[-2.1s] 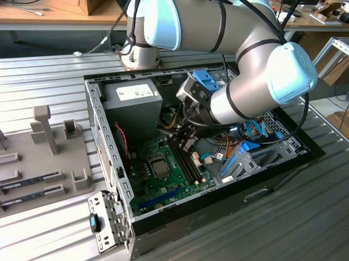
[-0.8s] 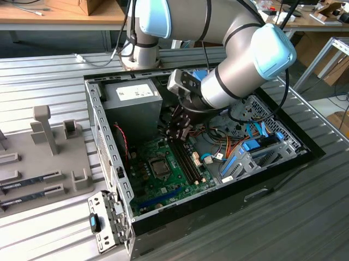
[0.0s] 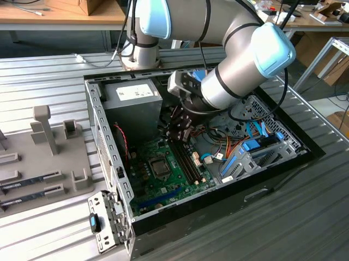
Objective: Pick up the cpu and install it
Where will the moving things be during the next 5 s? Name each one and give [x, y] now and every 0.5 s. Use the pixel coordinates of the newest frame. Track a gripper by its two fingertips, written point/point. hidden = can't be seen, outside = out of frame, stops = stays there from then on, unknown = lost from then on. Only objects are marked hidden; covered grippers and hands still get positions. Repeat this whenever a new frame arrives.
gripper: [163, 135]/[163, 135] [163, 136]/[163, 136] [165, 136]/[165, 136] [169, 136]/[169, 136] [172, 136]/[172, 136] [177, 135]/[177, 135] [178, 136]/[178, 136] [181, 142]/[181, 142] [182, 146]/[182, 146] stops

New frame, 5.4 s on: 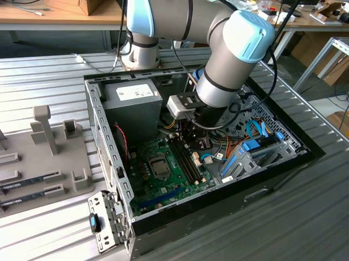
gripper: [182, 148]/[182, 148] [182, 148]/[182, 149] [182, 148]/[183, 148] [183, 145]/[183, 145] [180, 144]/[181, 144] [177, 140]/[177, 141] [173, 136]/[173, 136] [171, 136]/[171, 136] [171, 134]/[171, 135] [167, 134]/[167, 134] [167, 135]/[167, 135]

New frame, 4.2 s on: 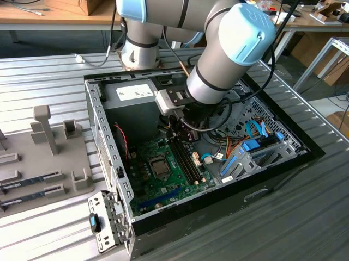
gripper: [170, 134]/[170, 134] [167, 134]/[167, 134] [167, 136]/[168, 136] [168, 138]/[168, 138] [169, 140]/[169, 140] [171, 143]/[171, 143] [174, 149]/[174, 150] [174, 151]/[174, 151] [173, 153]/[174, 153] [174, 155]/[174, 155] [174, 157]/[175, 157]

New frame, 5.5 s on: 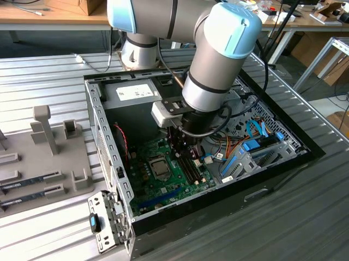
gripper: [175, 158]/[175, 159] [174, 160]/[174, 161] [174, 163]/[174, 163] [175, 166]/[175, 166] [175, 167]/[176, 168] [175, 169]/[175, 169] [175, 170]/[175, 170] [175, 172]/[176, 172] [176, 172]/[176, 173] stops

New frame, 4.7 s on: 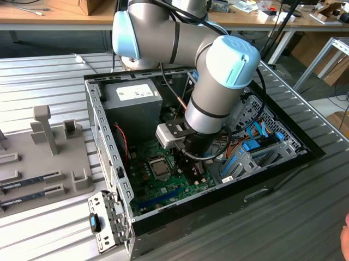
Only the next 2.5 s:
gripper: [177, 173]/[177, 173] [178, 173]/[179, 173] [178, 172]/[178, 172] [178, 168]/[178, 168] [179, 162]/[179, 162] [179, 157]/[179, 157]

